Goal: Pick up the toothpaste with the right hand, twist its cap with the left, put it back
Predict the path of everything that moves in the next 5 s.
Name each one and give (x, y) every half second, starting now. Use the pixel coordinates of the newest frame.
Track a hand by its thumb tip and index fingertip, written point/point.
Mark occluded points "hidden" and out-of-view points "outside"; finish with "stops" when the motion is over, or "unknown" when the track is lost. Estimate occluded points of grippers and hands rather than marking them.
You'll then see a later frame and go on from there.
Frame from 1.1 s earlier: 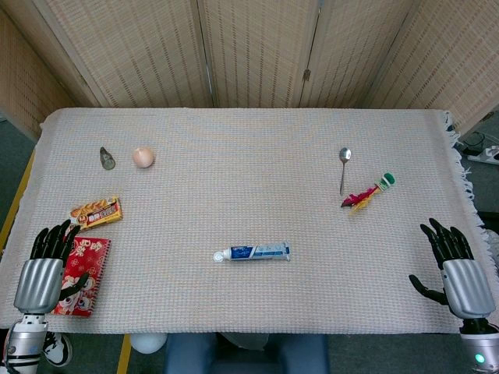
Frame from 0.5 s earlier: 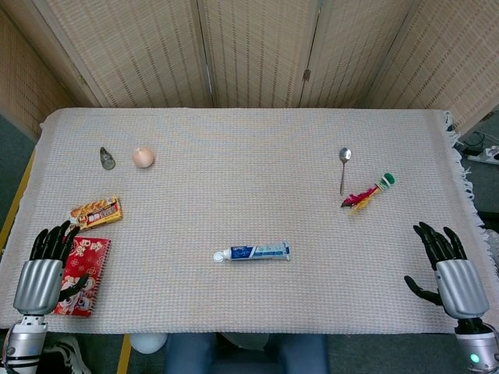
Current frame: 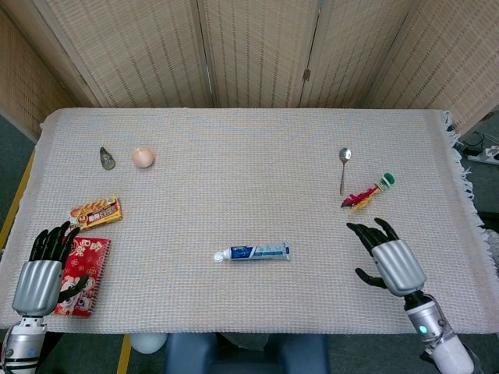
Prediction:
blue and white toothpaste tube: (253, 252) (253, 252) (253, 252) (251, 252) (247, 250) (240, 245) (235, 244) (229, 253) (227, 256) (220, 257) (212, 258)
left robot hand: (87, 275)/(79, 228) (83, 278)/(74, 231) (82, 279)/(73, 232) (84, 278)/(75, 231) (91, 275)/(85, 227) (128, 262)/(128, 215) (170, 249)/(175, 204) (190, 246)/(197, 202) (198, 248)/(207, 204) (204, 252)/(208, 198) (204, 251)/(208, 193)
right robot hand: (356, 270)/(347, 224) (300, 267)/(283, 233) (269, 267)/(252, 241) (259, 262)/(245, 240) (252, 257)/(241, 239) (246, 253)/(237, 234) (241, 253)/(234, 234) (235, 260)/(227, 243) (232, 263)/(224, 245) (226, 264)/(218, 247) (218, 266)/(210, 249)

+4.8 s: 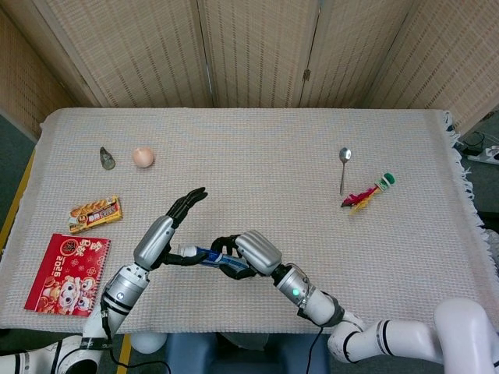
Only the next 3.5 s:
blue and white toothpaste tube: (214, 258) (210, 259) (207, 259) (210, 260) (221, 259) (253, 253) (263, 250) (264, 250)
left robot hand: (206, 254)/(207, 193) (201, 247)/(210, 192) (213, 260)/(221, 203) (218, 265)/(227, 209) (210, 260)/(217, 204) (189, 248)/(192, 197) (155, 235)/(145, 187) (109, 248)/(92, 197)
right robot hand: (220, 266)/(212, 249) (215, 266)/(207, 249) (211, 266)/(203, 249) (213, 270)/(201, 247) (227, 268)/(216, 248) (257, 258)/(247, 243) (296, 231)/(280, 206) (362, 231)/(348, 202)

